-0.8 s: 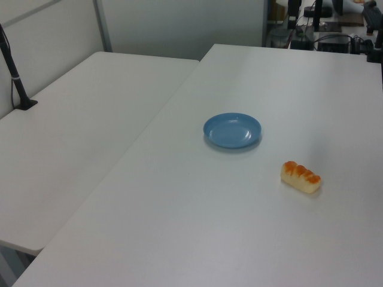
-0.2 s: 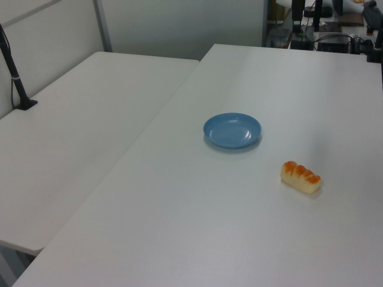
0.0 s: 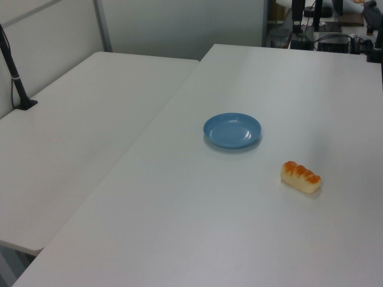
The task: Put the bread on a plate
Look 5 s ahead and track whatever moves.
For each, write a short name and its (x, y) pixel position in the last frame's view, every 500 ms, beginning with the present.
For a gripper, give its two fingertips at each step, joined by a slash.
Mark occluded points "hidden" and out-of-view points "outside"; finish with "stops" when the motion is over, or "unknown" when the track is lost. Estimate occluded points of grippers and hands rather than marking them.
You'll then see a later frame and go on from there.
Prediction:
gripper: (298, 22)/(296, 33) (298, 22)/(296, 33) (300, 21)/(295, 32) (300, 21)/(296, 32) (300, 21)/(297, 32) (312, 25)/(307, 35) (313, 76)/(305, 91) (313, 124)/(298, 139) (308, 158)/(289, 172) (316, 171)/(299, 188) (314, 169)/(298, 186)

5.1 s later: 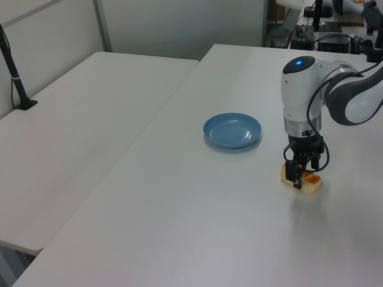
bread roll: (300, 177) (297, 175) (273, 132) (251, 83) (236, 91) (232, 104) (234, 116) (228, 131) stops
gripper: (314, 170)/(298, 187) (304, 178)/(297, 185) (281, 140)/(275, 145) (256, 87)/(250, 91) (240, 94)/(234, 98) (238, 108)/(232, 112) (241, 117)/(234, 122) (245, 110)/(229, 122) (258, 70)/(242, 84) (290, 14)/(282, 27) (297, 3)/(289, 13)

